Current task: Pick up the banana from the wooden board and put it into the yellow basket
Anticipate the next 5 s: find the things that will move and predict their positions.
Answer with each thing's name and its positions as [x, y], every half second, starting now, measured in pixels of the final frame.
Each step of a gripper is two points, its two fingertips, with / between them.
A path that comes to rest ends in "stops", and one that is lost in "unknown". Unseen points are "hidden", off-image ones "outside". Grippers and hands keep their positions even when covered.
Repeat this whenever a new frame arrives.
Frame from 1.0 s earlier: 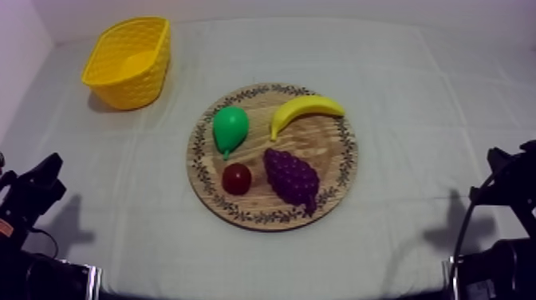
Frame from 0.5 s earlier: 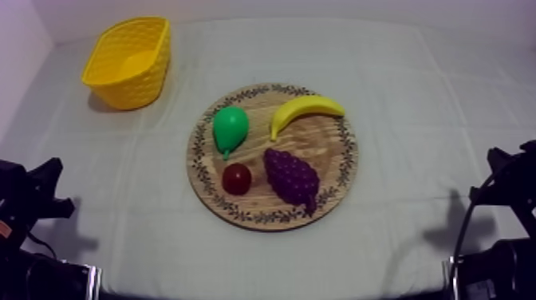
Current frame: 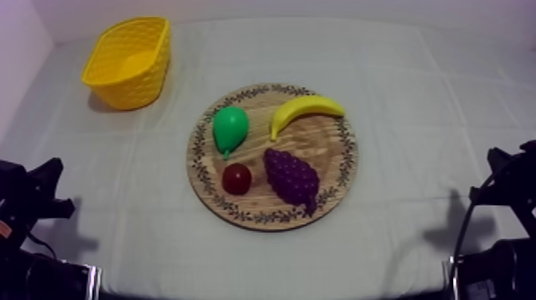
yellow banana: [304, 109] [304, 109] [304, 109] [304, 109] [304, 109] [304, 109] [304, 109] [304, 109] [297, 95] [288, 78] [280, 61]
robot's left gripper: [61, 164]/[61, 164] [60, 148]/[60, 148] [67, 66]/[67, 66] [151, 20]/[151, 20] [237, 36]/[237, 36] [265, 74]/[267, 76] [258, 64]/[285, 93] [271, 78]/[294, 103] [280, 90]/[300, 113] [289, 105]/[301, 120] [263, 63]/[277, 75]

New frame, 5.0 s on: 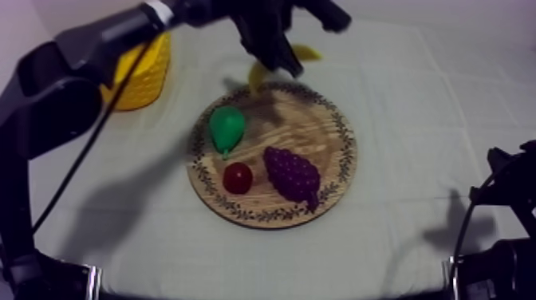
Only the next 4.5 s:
yellow banana: [280, 61] [165, 1] [128, 26] [124, 52] [122, 59] [122, 64] [121, 68] stops
robot's left gripper: [263, 63]/[277, 75] [157, 0]/[172, 8] [115, 36]/[130, 41] [124, 59]/[139, 63] [121, 51]/[140, 56] [123, 53]/[128, 54] [107, 55]/[107, 55] [66, 118]/[66, 118] [58, 166]/[58, 166] [62, 167]/[62, 167]

